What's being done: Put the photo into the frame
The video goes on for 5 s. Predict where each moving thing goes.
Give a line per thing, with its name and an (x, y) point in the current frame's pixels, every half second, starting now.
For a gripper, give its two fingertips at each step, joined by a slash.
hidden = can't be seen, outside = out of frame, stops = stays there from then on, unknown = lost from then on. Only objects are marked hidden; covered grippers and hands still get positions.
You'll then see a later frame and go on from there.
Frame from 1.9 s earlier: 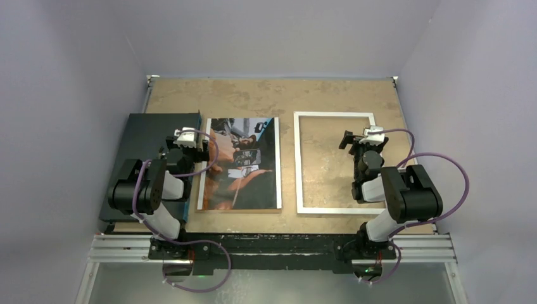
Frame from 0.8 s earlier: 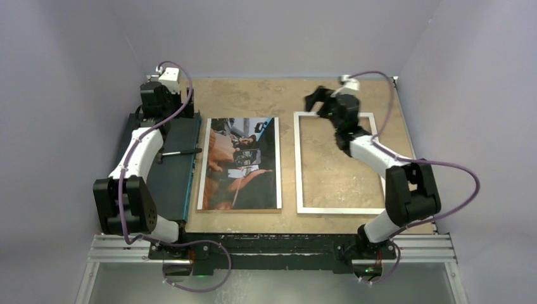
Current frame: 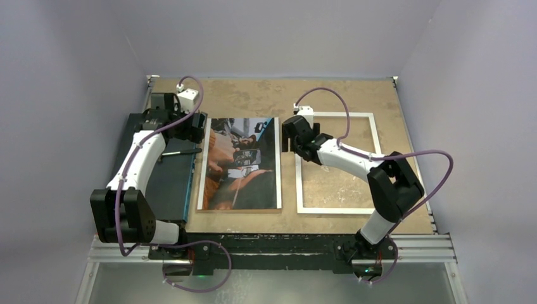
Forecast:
white and wood picture frame: (339, 161) (338, 161) (325, 149) (308, 128) (290, 122) (285, 127) (289, 129) (289, 128) (293, 127) (299, 126) (306, 128)
robot's left gripper: (180, 129)/(204, 136) (179, 127)/(203, 134) (189, 126)/(212, 133) (207, 125)/(228, 127) (222, 119)/(242, 120) (243, 107)/(262, 109) (252, 100)/(272, 102) (259, 98)/(279, 100) (268, 94)/(288, 96) (270, 94)/(291, 97) (265, 95)/(286, 99)
robot's right gripper: (288, 144)/(309, 143) (292, 159)/(303, 158) (287, 151)/(291, 151) (280, 107)/(283, 108) (266, 100)/(268, 101) (271, 108)/(273, 110) (270, 105)/(277, 110) (278, 98)/(295, 101) (281, 103)/(300, 103) (288, 112)/(301, 110) (310, 116)/(322, 115)

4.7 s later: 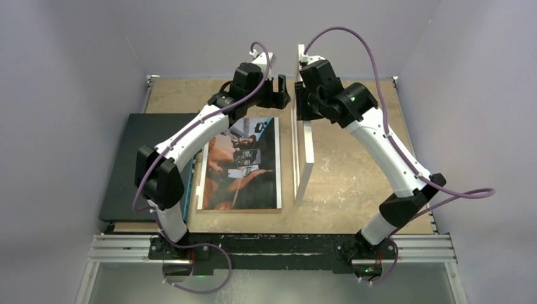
white and wood picture frame: (302, 126) (309, 129) (316, 132) (320, 138) (320, 150) (321, 151) (323, 152) (334, 156) (343, 158) stops
robot's left gripper: (269, 96)/(290, 99) (258, 96)/(280, 101) (254, 122)/(275, 128) (272, 147)/(285, 154) (274, 152)/(284, 157) (272, 151)/(285, 157) (223, 105)/(242, 108) (210, 115)/(229, 120) (205, 123)/(225, 131) (179, 109)/(203, 114) (173, 112)/(197, 116)
robot's right gripper: (299, 112)/(308, 111) (335, 114)/(346, 115) (345, 127)/(354, 128) (352, 141)/(363, 142) (358, 149)/(368, 150) (326, 134)/(342, 137) (278, 134)/(291, 135) (290, 144)/(296, 144) (300, 152)/(313, 150) (232, 169)/(248, 160) (209, 208)/(219, 192)

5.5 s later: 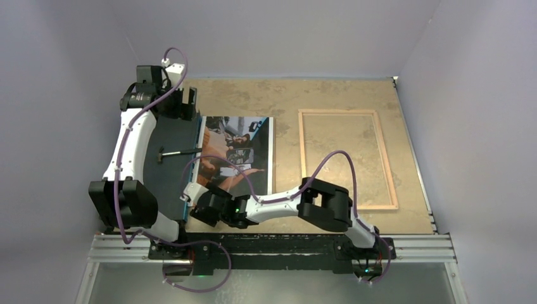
printed photo: (234, 161) (240, 154) (246, 148) (246, 148) (246, 148) (246, 148) (248, 148) (252, 151) stops
brown backing board: (236, 165) (241, 157) (247, 151) (247, 151) (247, 151) (247, 151) (248, 152) (252, 154) stops
clear glazing sheet: (235, 162) (240, 155) (246, 149) (246, 149) (246, 149) (246, 149) (248, 150) (252, 153) stops
robot's left gripper: (172, 110)/(196, 115) (172, 110)/(196, 114) (177, 117)/(200, 121) (191, 113)/(206, 120) (196, 118)/(208, 125) (197, 121)/(208, 128) (204, 122)/(214, 130) (211, 123)/(222, 132) (211, 127)/(223, 136) stops
robot's right gripper: (207, 212)/(217, 195) (220, 198)/(230, 188) (223, 189)/(239, 176) (255, 138)/(274, 135) (271, 143)/(290, 144) (275, 140)/(293, 141) (278, 140)/(296, 142) (279, 141)/(297, 144) (280, 143)/(296, 148) (279, 140)/(294, 145) (270, 136)/(278, 139)

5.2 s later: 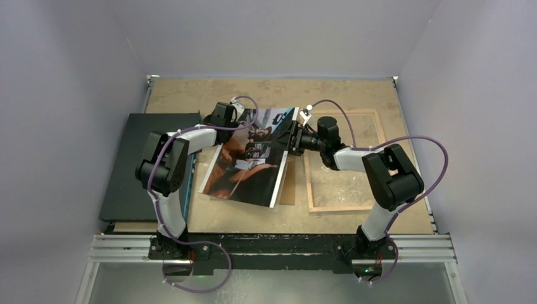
clear glazing sheet: (252, 155) (251, 154) (250, 154) (249, 154) (260, 148) (292, 133) (324, 117) (341, 106) (355, 90) (372, 88) (378, 88)
robot's left gripper: (211, 128)/(223, 136) (211, 128)/(223, 136) (204, 127)/(215, 135) (201, 129)/(212, 137) (201, 130)/(212, 137) (202, 131)/(212, 138) (206, 132)/(217, 139) (208, 115)/(224, 125) (247, 147)/(260, 163) (298, 144)/(313, 159) (302, 160)/(312, 168)
robot's right gripper: (269, 145)/(277, 149) (274, 140)/(278, 142) (276, 141)/(280, 143) (277, 144)/(279, 145) (282, 142)/(282, 142) (300, 129)/(300, 129) (337, 99)/(337, 99) (359, 80)/(359, 80) (373, 75)/(373, 75) (386, 78)/(386, 78) (390, 77)/(390, 77)

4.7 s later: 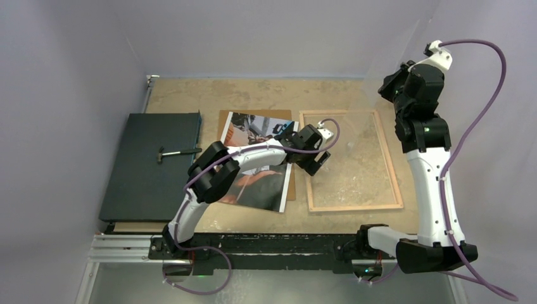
white and wood picture frame: (348, 159) (348, 160) (342, 161) (337, 162) stops
clear glazing sheet: (378, 88) (378, 88) (374, 93) (372, 97) (365, 99) (340, 112) (333, 139) (330, 158) (324, 162) (318, 160) (315, 158)
robot's left gripper: (301, 157)/(316, 170) (303, 160)/(310, 166) (301, 157)/(306, 162) (295, 149)/(299, 154) (287, 130)/(304, 143) (248, 105)/(267, 115) (246, 128)/(262, 139) (266, 148)/(278, 161) stops
robot's right gripper: (389, 77)/(389, 77) (389, 78)/(389, 78) (382, 83)/(382, 83) (379, 84)/(379, 84) (378, 81)/(378, 81) (352, 78)/(352, 78) (357, 127)/(357, 127) (359, 148)/(359, 148) (351, 150)/(357, 157) (343, 143)/(349, 149) (337, 145)/(343, 151)

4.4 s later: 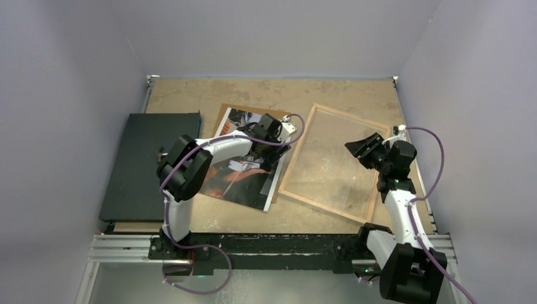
clear glazing sheet: (319, 160) (316, 159) (312, 157) (313, 160) (330, 159) (335, 160) (336, 160) (337, 158) (340, 154) (350, 136) (379, 107)
robot's left gripper: (265, 147)/(276, 160) (265, 147)/(275, 160) (266, 148)/(277, 160) (268, 149)/(278, 160) (270, 146)/(282, 158) (270, 144)/(283, 158) (273, 144)/(285, 157) (275, 145)/(286, 158) (279, 151)/(290, 164) (288, 143)/(299, 154) (299, 146)/(303, 149)
robot's right gripper: (345, 144)/(351, 150) (337, 145)/(343, 151) (335, 141)/(344, 146) (336, 147)/(344, 152) (355, 146)/(355, 146) (366, 148)/(366, 148) (367, 144)/(367, 144) (368, 142)/(368, 142) (371, 139)/(371, 139) (385, 117)/(385, 117) (395, 98)/(395, 98)

